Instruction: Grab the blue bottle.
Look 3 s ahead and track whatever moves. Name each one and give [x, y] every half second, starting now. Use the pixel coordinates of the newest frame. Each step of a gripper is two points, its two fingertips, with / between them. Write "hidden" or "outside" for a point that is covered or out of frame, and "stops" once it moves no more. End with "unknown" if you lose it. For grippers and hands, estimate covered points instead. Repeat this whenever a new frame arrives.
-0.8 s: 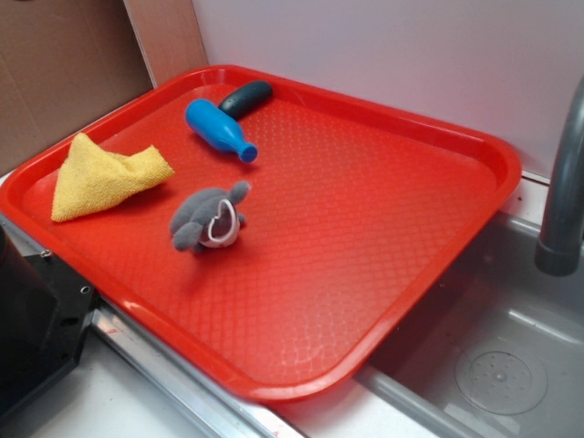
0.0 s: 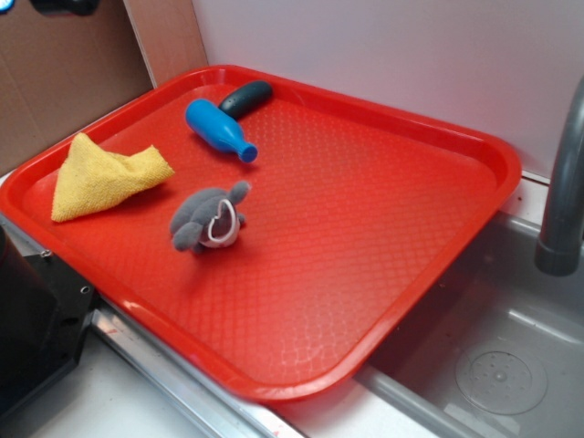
blue bottle: [219, 129] [219, 129] [219, 129] [223, 127] [229, 124] [219, 105] [180, 61]
robot's right gripper: [11, 13]/[75, 12] [78, 63]/[155, 39] [140, 105]/[207, 77] [189, 141]/[247, 120] [208, 142]/[253, 125] [200, 129]/[252, 120] [166, 75]/[221, 71]

